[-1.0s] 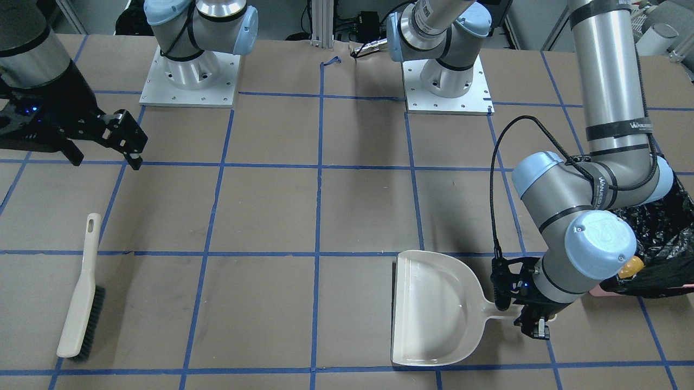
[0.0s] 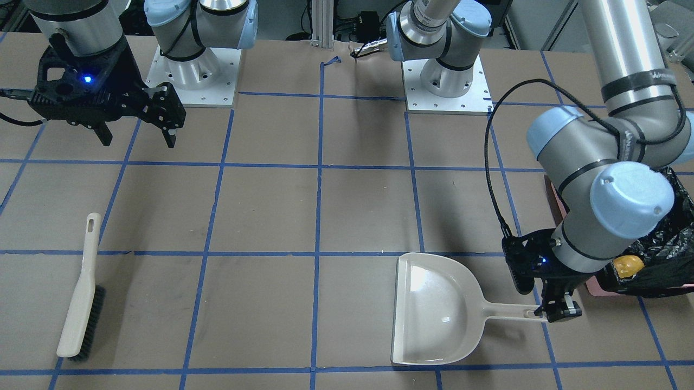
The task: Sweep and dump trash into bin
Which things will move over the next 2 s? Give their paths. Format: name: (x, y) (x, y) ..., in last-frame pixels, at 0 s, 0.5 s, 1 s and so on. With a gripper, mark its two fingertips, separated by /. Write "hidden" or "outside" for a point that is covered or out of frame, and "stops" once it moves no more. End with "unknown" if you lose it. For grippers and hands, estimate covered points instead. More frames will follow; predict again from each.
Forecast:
robot's left gripper: (537, 313)/(524, 279) (552, 259)/(518, 231) (531, 184)/(479, 176) (494, 138)/(446, 141) (473, 131)/(426, 134)

